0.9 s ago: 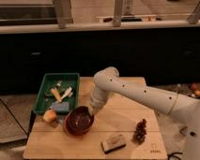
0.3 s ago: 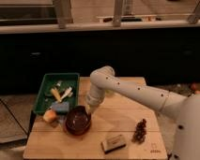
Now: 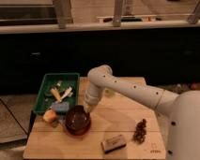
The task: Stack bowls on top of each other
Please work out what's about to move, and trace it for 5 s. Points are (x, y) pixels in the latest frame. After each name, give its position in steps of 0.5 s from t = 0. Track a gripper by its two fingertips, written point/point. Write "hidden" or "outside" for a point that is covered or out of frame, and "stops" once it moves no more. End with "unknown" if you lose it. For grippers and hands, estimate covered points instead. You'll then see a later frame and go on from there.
robot's right gripper: (95, 111)/(80, 117) (95, 110)/(79, 117) (96, 110)/(79, 116) (98, 106)/(80, 111) stops

